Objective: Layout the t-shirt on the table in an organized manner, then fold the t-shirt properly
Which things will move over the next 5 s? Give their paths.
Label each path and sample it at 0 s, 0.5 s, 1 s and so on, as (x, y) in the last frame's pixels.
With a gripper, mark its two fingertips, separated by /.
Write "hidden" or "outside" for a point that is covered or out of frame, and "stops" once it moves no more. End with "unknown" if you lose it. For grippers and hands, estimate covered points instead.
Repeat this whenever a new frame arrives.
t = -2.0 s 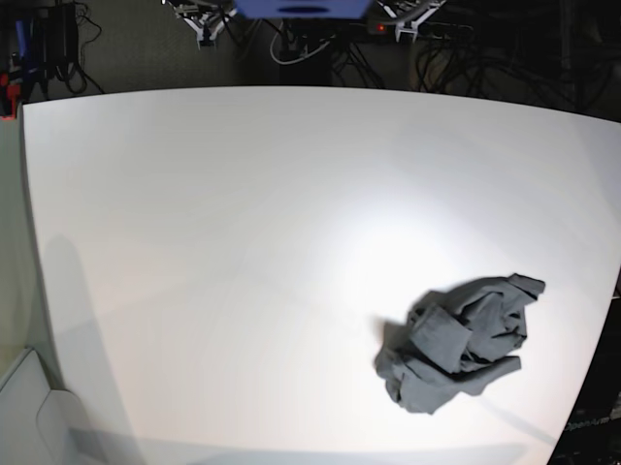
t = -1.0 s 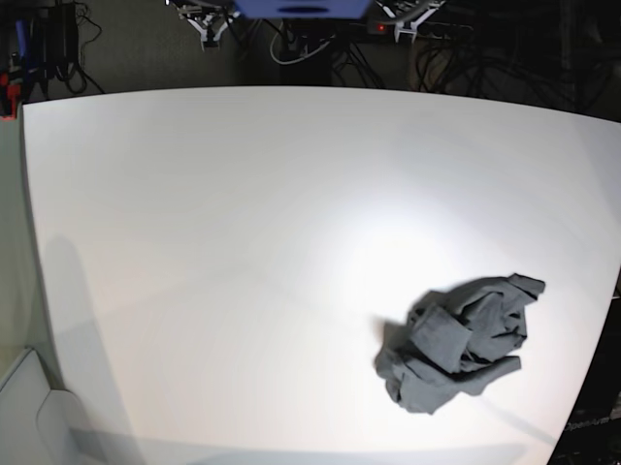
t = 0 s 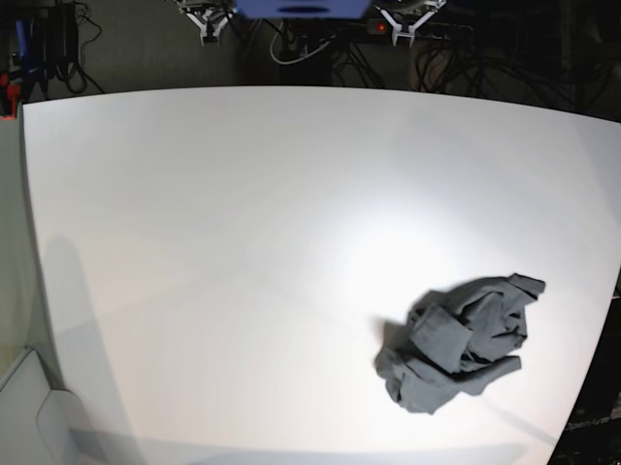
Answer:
robot's left gripper: (394, 4)/(394, 4) (407, 6)/(407, 6) (425, 8)/(425, 8) (440, 33)/(439, 33) (475, 96)/(475, 96) (516, 173)/(491, 174) (567, 262)/(538, 271) (562, 289)/(530, 303) (536, 282)/(507, 296) (529, 278)/(499, 291) (512, 291)/(509, 292)
robot's right gripper: outside (221, 4)/(220, 4) (210, 13)/(208, 13) (212, 39)/(210, 40) (210, 81)/(208, 82) (215, 150)/(197, 153) (232, 194)/(208, 201) (232, 203)/(208, 210) (232, 194)/(208, 202) stops

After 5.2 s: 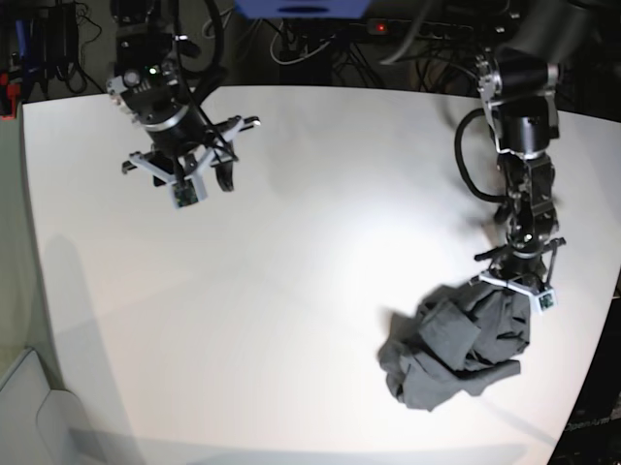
dark grey t-shirt: (460, 338) (459, 332) (458, 326) (453, 312) (447, 300) (444, 298) (444, 299) (447, 293) (461, 262) (475, 232) (483, 213)
robot's left gripper: (512, 293)/(509, 294) (521, 413)/(517, 414) (463, 423)/(458, 423) (376, 282)/(371, 281) (464, 253)/(405, 237) (540, 260)/(490, 271) (521, 271)/(474, 286) (499, 279)/(470, 289) (495, 290)/(493, 290) (542, 186)/(541, 186) (580, 174)/(579, 174)
robot's right gripper: (232, 188)/(209, 196) (233, 190)/(209, 197) (234, 186)/(210, 193) (229, 190)/(205, 197) (229, 190)/(205, 197) (231, 188)/(207, 196) (230, 188)/(207, 195) (231, 189)/(207, 196) (232, 185)/(210, 192) (227, 204)/(205, 211) (332, 188)/(312, 204)

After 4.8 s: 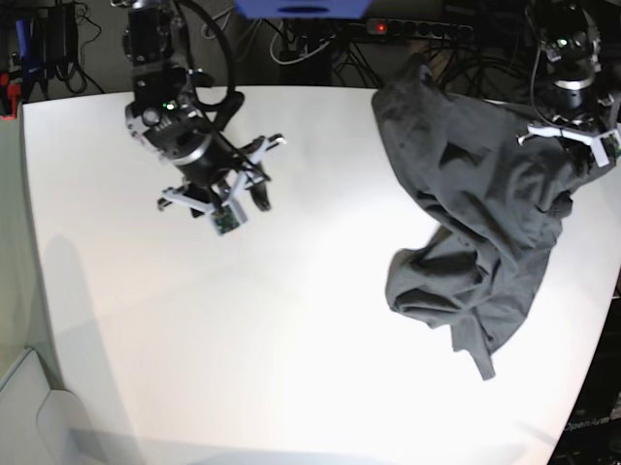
dark grey t-shirt: (483, 213) (483, 213) (483, 213) (483, 213) (483, 213) (483, 212) (469, 212) (432, 215) (425, 215) stops
robot's left gripper: (582, 172)/(580, 173) (584, 161)/(560, 170) (601, 161)/(546, 183) (601, 166)/(547, 187) (600, 167)/(545, 188) (552, 203)/(493, 218) (512, 239)/(458, 257) (417, 245)/(359, 243) (408, 226)/(351, 217) (410, 224)/(352, 215) (417, 224)/(359, 214)
robot's right gripper: (271, 206)/(249, 217) (355, 205)/(336, 221) (379, 251)/(362, 265) (393, 261)/(376, 276) (401, 260)/(385, 275) (404, 264)/(388, 279) (381, 280)/(363, 292) (337, 302)/(319, 313) (344, 312)/(325, 323) (349, 278)/(331, 290) (332, 287)/(314, 299)

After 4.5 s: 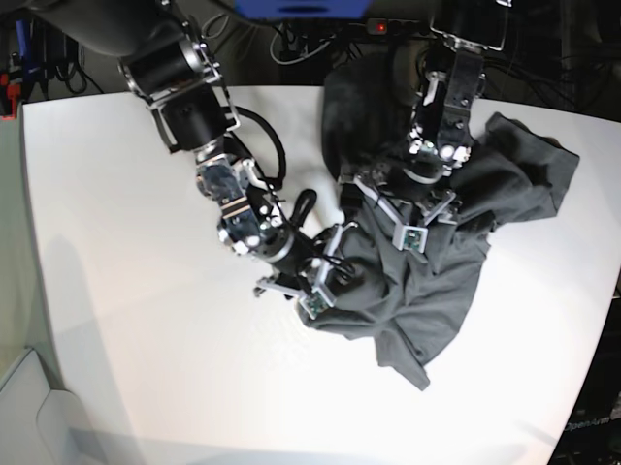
dark grey t-shirt: (425, 215) (426, 215) (427, 215) (422, 217) (408, 222) (368, 238) (358, 239) (358, 238) (358, 238) (358, 238) (371, 244)
robot's left gripper: (410, 224)/(352, 215) (417, 224)/(359, 214) (417, 224)/(359, 215) (417, 226)/(359, 216) (416, 260)/(352, 248) (475, 287)/(410, 286) (483, 281)/(427, 291) (467, 270)/(414, 283) (462, 269)/(414, 289) (436, 283)/(434, 283) (536, 323)/(535, 324)
robot's right gripper: (349, 278)/(331, 290) (332, 287)/(314, 299) (337, 271)/(319, 283) (334, 276)/(332, 278) (286, 361)/(284, 362) (263, 426)/(260, 428) (266, 402)/(263, 404) (266, 395)/(263, 396) (267, 394)/(264, 396) (266, 389)/(263, 390) (237, 395)/(234, 397)

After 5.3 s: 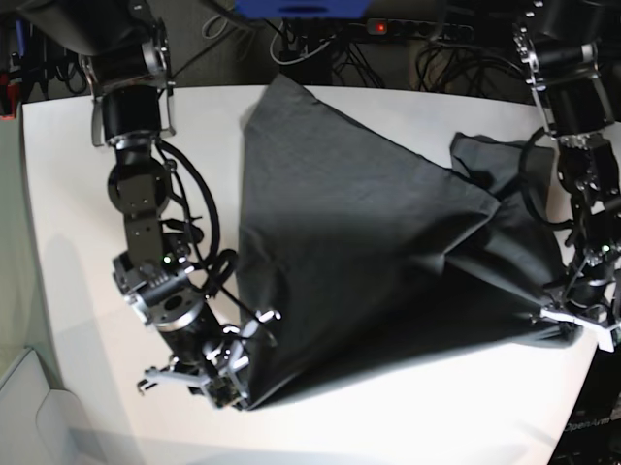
dark grey t-shirt: (378, 247) (426, 234) (451, 220) (456, 213) (452, 210) (446, 207) (438, 216) (418, 237) (403, 271) (400, 272) (396, 273)
robot's left gripper: (567, 334)/(566, 334) (601, 334)/(600, 335) outside outside (619, 324)/(618, 325) (593, 303)/(592, 304) (585, 299)/(584, 300) (585, 297)/(584, 298) (579, 324)/(578, 325) (590, 299)/(561, 315) (596, 270)/(569, 291)
robot's right gripper: (246, 402)/(243, 403) (341, 312)/(339, 314) (428, 167)/(426, 170) (409, 174)/(405, 182) (372, 224)/(354, 247) (341, 282)/(326, 301) (342, 261)/(328, 279) (346, 251)/(344, 254) (221, 416)/(217, 418) (249, 366)/(226, 378) (189, 373)/(163, 379)

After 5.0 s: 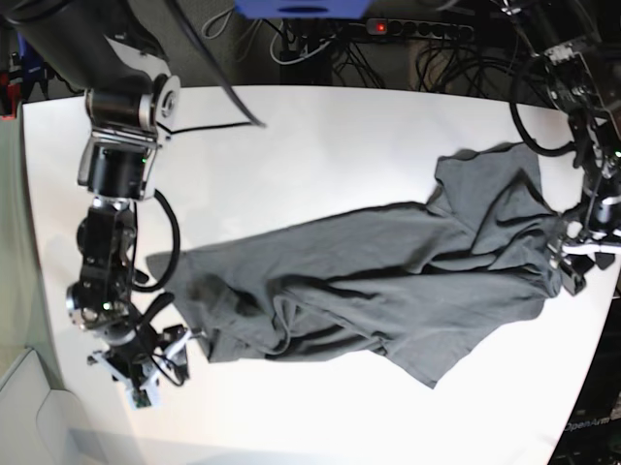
dark grey t-shirt: (396, 273) (396, 273) (396, 273) (401, 245) (406, 224) (406, 227) (406, 226) (406, 225) (406, 225) (382, 239) (375, 241)
robot's left gripper: (596, 270)/(569, 291) (518, 219)/(488, 234) (524, 210)/(521, 211) (537, 178)/(535, 178) (555, 199)/(553, 199) (584, 215)/(569, 217) (590, 208)/(561, 212) (595, 233)/(567, 239) (593, 229)/(564, 235) (590, 208)/(561, 213) (616, 182)/(590, 190)
robot's right gripper: (189, 373)/(163, 379) (205, 304)/(181, 310) (192, 282)/(190, 283) (207, 209)/(205, 210) (201, 197)/(199, 198) (233, 224)/(214, 241) (266, 195)/(249, 214) (263, 202)/(247, 219) (270, 211)/(269, 213) (203, 394)/(200, 396) (213, 413)/(204, 417)

